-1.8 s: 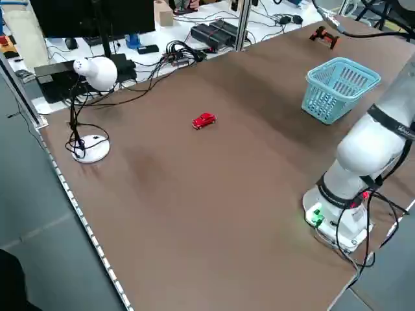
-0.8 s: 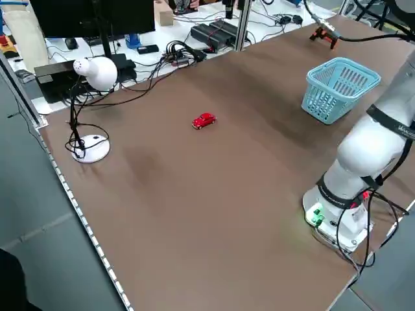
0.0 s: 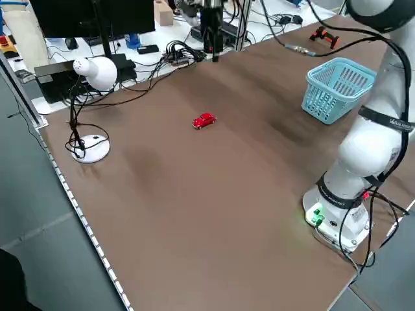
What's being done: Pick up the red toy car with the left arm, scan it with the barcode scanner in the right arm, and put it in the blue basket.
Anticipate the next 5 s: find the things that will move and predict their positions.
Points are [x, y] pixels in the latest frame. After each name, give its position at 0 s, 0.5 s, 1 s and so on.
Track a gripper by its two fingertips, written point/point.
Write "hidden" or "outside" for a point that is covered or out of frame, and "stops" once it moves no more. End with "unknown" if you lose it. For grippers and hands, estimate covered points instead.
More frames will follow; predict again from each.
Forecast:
red toy car: [204, 121] [204, 121] [204, 121] [204, 121] [204, 121] [207, 114] [225, 82] [246, 63] [268, 48] [285, 38] [295, 36]
black robot gripper: [215, 62]/[207, 52] [213, 87]/[203, 76] [211, 109]/[199, 98] [211, 117]/[198, 107] [210, 123]/[197, 115] [210, 117]/[205, 111] [229, 84]/[223, 78] [250, 66]/[244, 60] [272, 51]/[265, 45] [290, 40]/[282, 35] [300, 37]/[292, 33]

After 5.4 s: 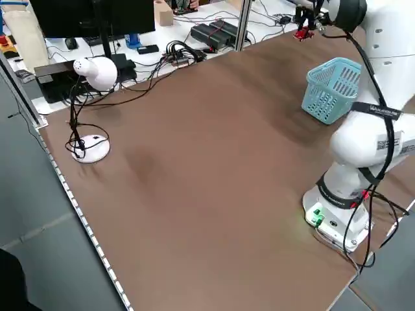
red toy car: [303, 34] [310, 31] [316, 28] [319, 27] [320, 27] [322, 27] [323, 28] [329, 39] [339, 58] [350, 76] [345, 83]
black and orange stand: hidden hidden hidden hidden hidden hidden hidden hidden hidden [335, 14] [333, 26]
black robot gripper: [309, 35]/[300, 31] [315, 32]/[306, 28] [322, 29]/[313, 25] [325, 29]/[315, 25] [326, 29]/[316, 25] [327, 29]/[318, 25] [328, 29]/[319, 25] [335, 41]/[325, 36] [345, 59]/[335, 55] [355, 78]/[346, 74] [349, 86]/[341, 81]

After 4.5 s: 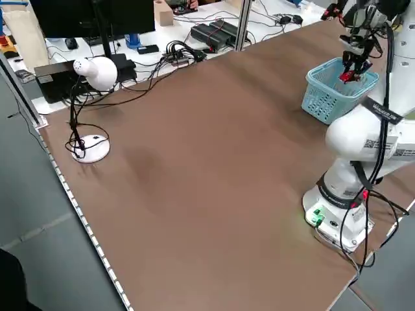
red toy car: [350, 76] [345, 83] [344, 88] [345, 92] [343, 95] [340, 97] [337, 99] [334, 100] stops
black and orange stand: [335, 14] [333, 26] [333, 32] [333, 35] [333, 39] [333, 41] stops
black robot gripper: [355, 78]/[346, 74] [349, 86]/[341, 81] [349, 91]/[340, 85] [349, 94]/[341, 89] [347, 97]/[339, 92] [345, 99]/[336, 94] [346, 99]/[335, 93] [347, 99]/[335, 92] [335, 82]/[324, 73] [319, 60]/[311, 51] [301, 41]/[296, 31]

